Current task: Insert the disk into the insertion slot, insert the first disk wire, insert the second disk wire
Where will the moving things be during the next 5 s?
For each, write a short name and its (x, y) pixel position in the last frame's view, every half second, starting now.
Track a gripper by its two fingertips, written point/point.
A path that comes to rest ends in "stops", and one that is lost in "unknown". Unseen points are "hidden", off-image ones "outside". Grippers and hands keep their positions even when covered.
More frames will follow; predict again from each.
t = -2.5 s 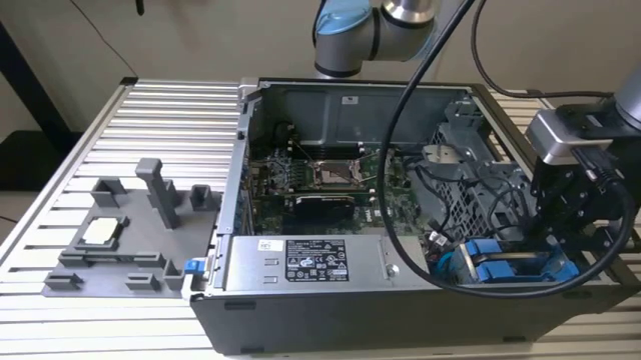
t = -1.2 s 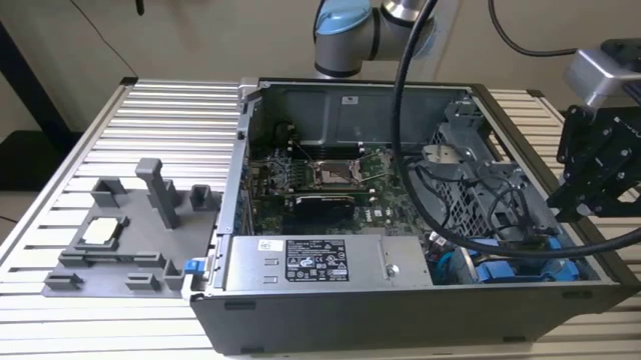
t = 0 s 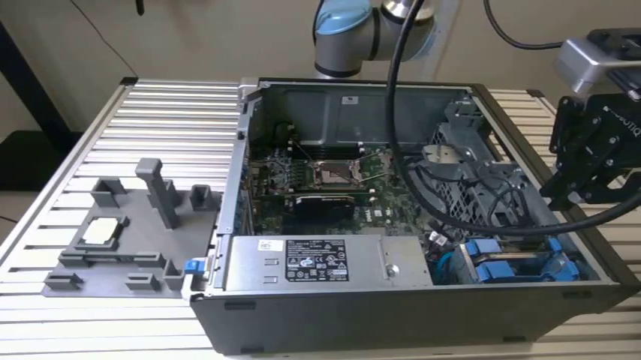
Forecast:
gripper: (550, 191)/(559, 204) (539, 177)/(547, 188) (534, 171)/(541, 182) (528, 171)/(535, 182) (513, 171)/(519, 182) (495, 172)/(501, 183) (482, 172)/(488, 183) (476, 173)/(482, 184) (475, 172)/(481, 183) stops

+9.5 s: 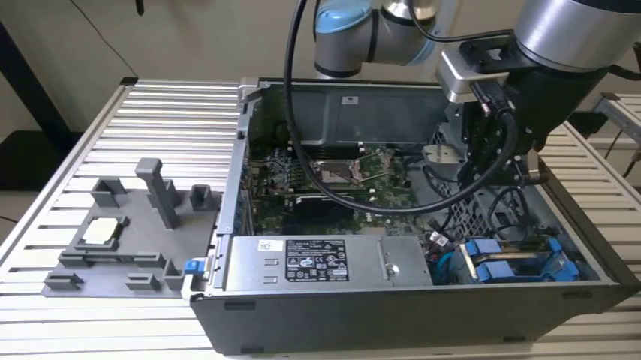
black disk cable: (441, 190) (441, 190) (441, 190) (443, 191) (446, 191) (448, 192) (451, 194) (454, 195) (457, 196) (459, 197) (463, 198)
gripper: (468, 180)/(471, 184) (469, 180)/(470, 184) (469, 180)/(470, 184) (470, 181)/(472, 185) (474, 186)/(476, 190) (478, 190)/(480, 194) (482, 195)/(484, 199) (486, 200)/(488, 205) (487, 202)/(489, 206) (488, 204)/(490, 208) (492, 208)/(494, 213)

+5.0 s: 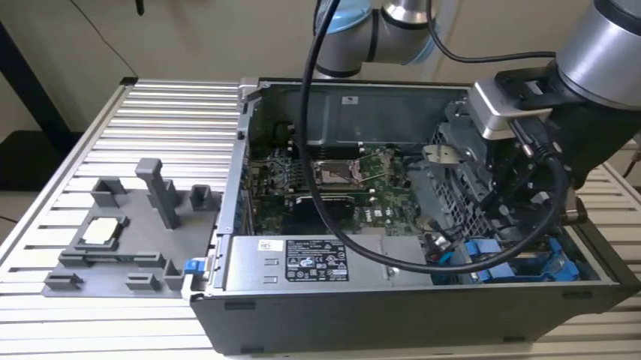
black disk cable: (463, 198) (468, 199) (473, 201) (479, 203) (482, 204) stops
gripper: (492, 208)/(494, 213) (498, 214)/(501, 218) (505, 221)/(508, 225) (514, 226)/(517, 230) (519, 228)/(521, 233) (518, 230)/(520, 235) stops

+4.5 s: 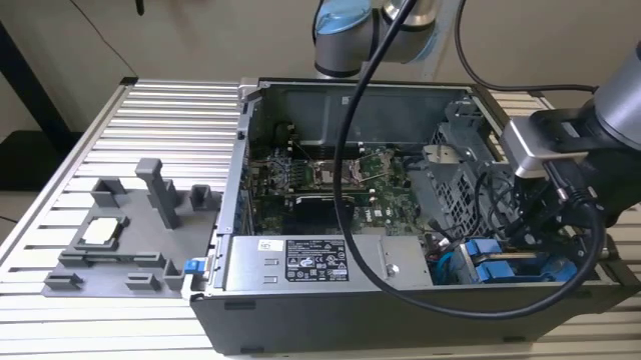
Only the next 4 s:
gripper: (518, 234)/(520, 239) (517, 234)/(519, 238) (517, 233)/(519, 237) (519, 233)/(521, 238) (517, 235)/(520, 240) (517, 236)/(519, 240) (516, 234)/(520, 242) (523, 223)/(529, 234) (530, 215)/(536, 226)

